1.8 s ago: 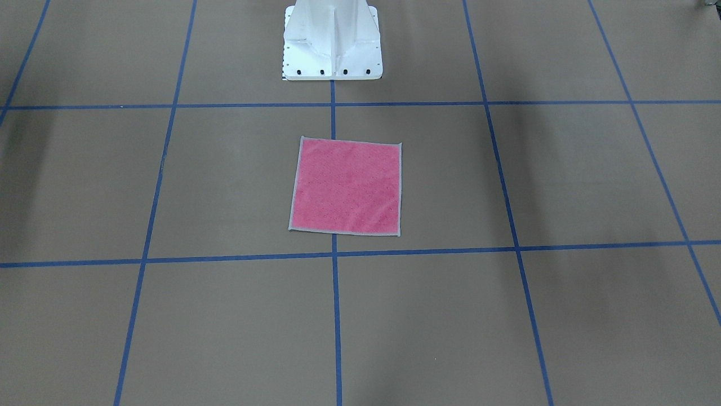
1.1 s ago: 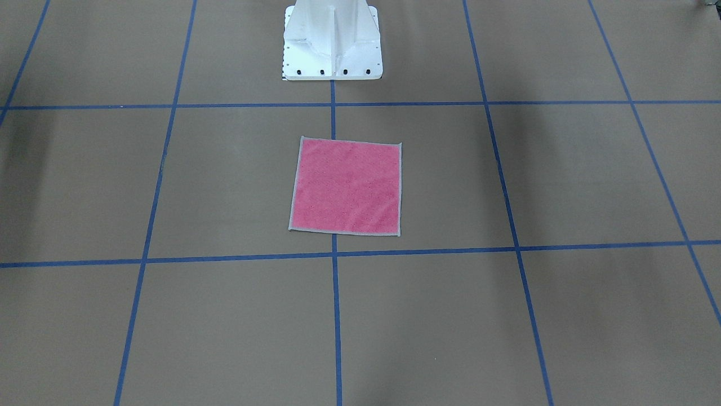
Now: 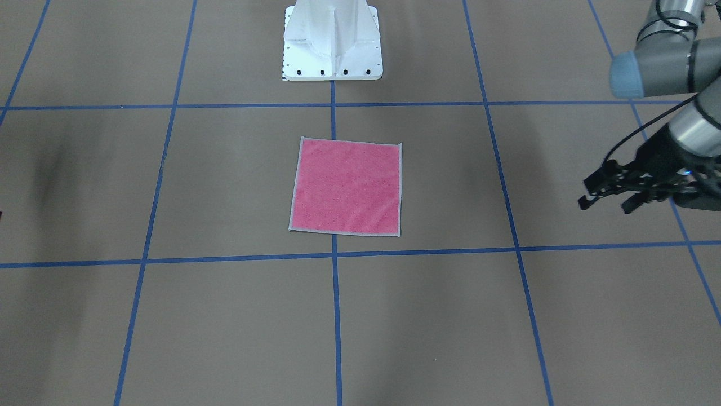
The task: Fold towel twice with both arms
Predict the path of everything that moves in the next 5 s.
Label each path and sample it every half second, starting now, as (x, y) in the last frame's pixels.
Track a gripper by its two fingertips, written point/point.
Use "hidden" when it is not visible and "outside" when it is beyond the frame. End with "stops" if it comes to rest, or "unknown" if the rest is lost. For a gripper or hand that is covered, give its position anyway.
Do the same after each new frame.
robot's left gripper: (618, 210)/(578, 206) (507, 194)/(473, 195) (437, 154)/(405, 154) (412, 143)/(381, 144) (406, 151)/(376, 153) (404, 154)/(377, 156) (404, 155)/(380, 157) stops
robot's right gripper: (2, 219)/outside (72, 217)/(29, 230) (156, 202)/(119, 207) (209, 188)/(174, 190) (227, 176)/(193, 178) (231, 173)/(197, 176) stops

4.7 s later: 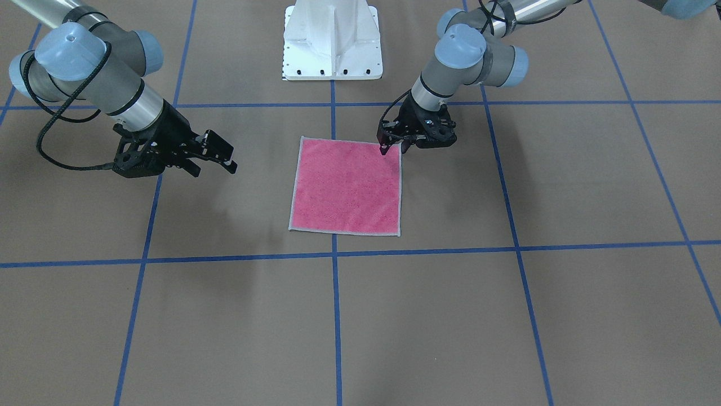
robot's left gripper: (400, 152)/(381, 154) (401, 151)/(384, 152) (390, 147)/(389, 148) (385, 145)/(385, 145) (383, 143)/(383, 143) (383, 143)/(383, 143) (383, 143)/(383, 143) (383, 143)/(383, 143) (384, 143)/(384, 143) (384, 143)/(384, 143) (379, 138)/(379, 138)
robot's right gripper: (235, 171)/(201, 175) (235, 171)/(201, 175) (235, 171)/(201, 174) (242, 166)/(209, 169) (291, 156)/(257, 156) (311, 143)/(279, 142) (317, 142)/(287, 141) (317, 146)/(291, 144) (312, 146)/(297, 145) (304, 145)/(304, 145) (300, 142)/(300, 142)

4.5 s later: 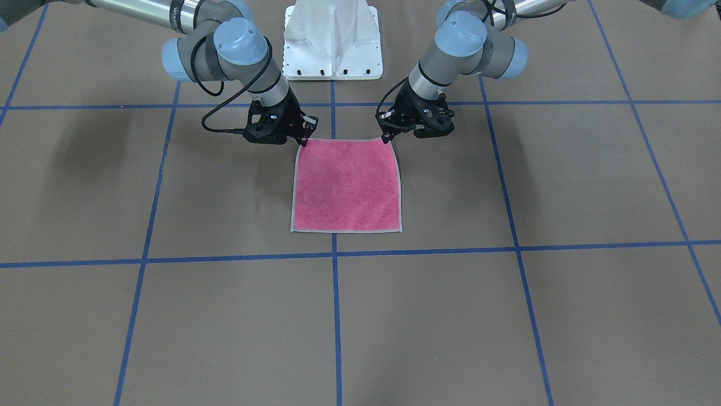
pink and grey towel: (347, 186) (346, 186) (345, 190) (346, 199) (347, 208) stops
robot's left gripper: (384, 142)/(384, 142) (378, 138)/(378, 138) (386, 159)/(385, 159) (391, 181)/(390, 181) (396, 189)/(396, 189) (395, 193)/(395, 193) (396, 201)/(396, 201) (397, 205)/(397, 205) (398, 206)/(398, 206) (396, 206)/(395, 206) (410, 200)/(383, 208)
robot's right gripper: (304, 145)/(304, 145) (300, 142)/(300, 142) (294, 154)/(294, 154) (296, 175)/(296, 175) (297, 198)/(297, 198) (299, 207)/(298, 207) (302, 210)/(301, 210) (299, 213)/(299, 213) (299, 215)/(298, 215) (305, 216)/(297, 214) (315, 218)/(283, 213)

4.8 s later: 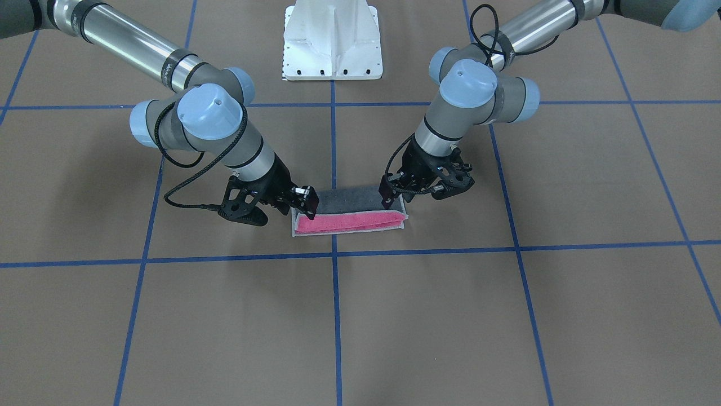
robot's left gripper: (404, 202)/(386, 208) (410, 198)/(380, 208) (385, 193)/(356, 206) (370, 198)/(341, 210) (361, 206)/(331, 219) (353, 223)/(323, 236) (352, 244)/(321, 260) (357, 256)/(325, 273) (395, 263)/(363, 281) (436, 261)/(405, 278) (443, 261)/(412, 278)
robot's right gripper: (311, 217)/(290, 213) (311, 221)/(276, 214) (277, 233)/(241, 227) (244, 242)/(207, 237) (239, 243)/(203, 237) (236, 244)/(199, 237) (235, 244)/(199, 237) (241, 236)/(204, 230) (276, 219)/(242, 211) (308, 216)/(276, 199) (318, 214)/(289, 194)

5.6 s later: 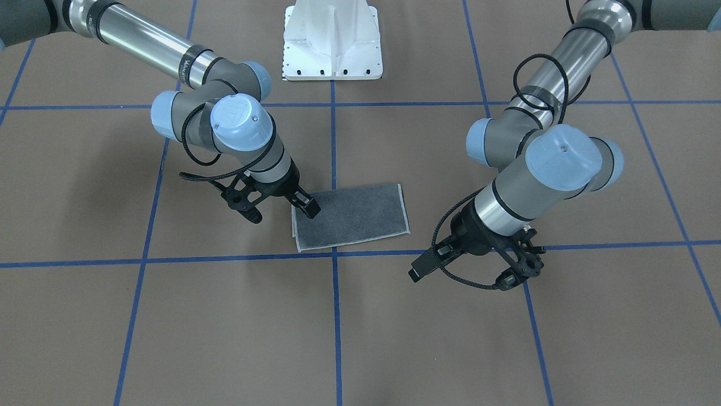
pink and grey towel: (350, 218) (350, 218) (350, 218) (352, 212) (358, 189) (365, 166) (371, 148) (379, 146) stops
robot's left gripper: (444, 261)/(413, 278) (445, 262)/(414, 279) (445, 262)/(415, 279) (446, 262)/(415, 279) (449, 264)/(417, 280) (455, 266)/(424, 282) (465, 267)/(434, 283) (471, 267)/(441, 282) (483, 264)/(452, 277) (507, 223)/(479, 233) (479, 146)/(455, 155)
robot's right gripper: (311, 215)/(285, 193) (308, 212)/(291, 197) (304, 210)/(296, 203) (303, 203)/(303, 203) (311, 176)/(310, 175) (343, 130)/(342, 130) (379, 106)/(378, 106) (401, 109)/(391, 107) (406, 111)/(374, 104) (327, 156)/(292, 147) (263, 195)/(226, 188)

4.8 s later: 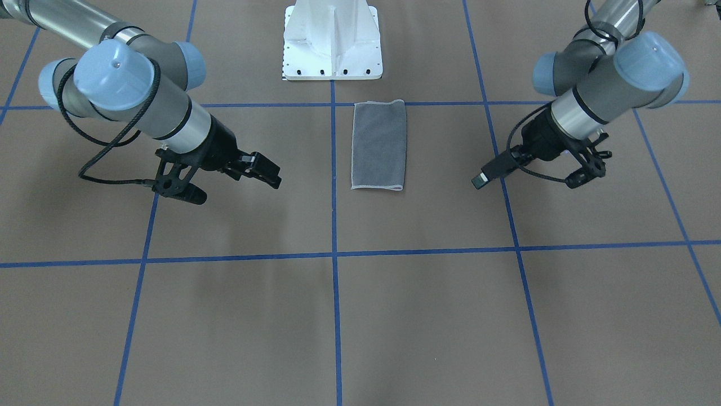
robot's left gripper: (498, 176)/(474, 185) (446, 119)/(421, 126) (423, 106)/(396, 111) (415, 101)/(387, 104) (410, 102)/(386, 105) (404, 105)/(382, 108) (403, 106)/(382, 109) (401, 107)/(384, 109) (393, 107)/(388, 108) (378, 98)/(377, 98) (371, 111)/(370, 111)
robot's right gripper: (277, 185)/(241, 178) (257, 201)/(221, 194) (255, 204)/(219, 197) stops

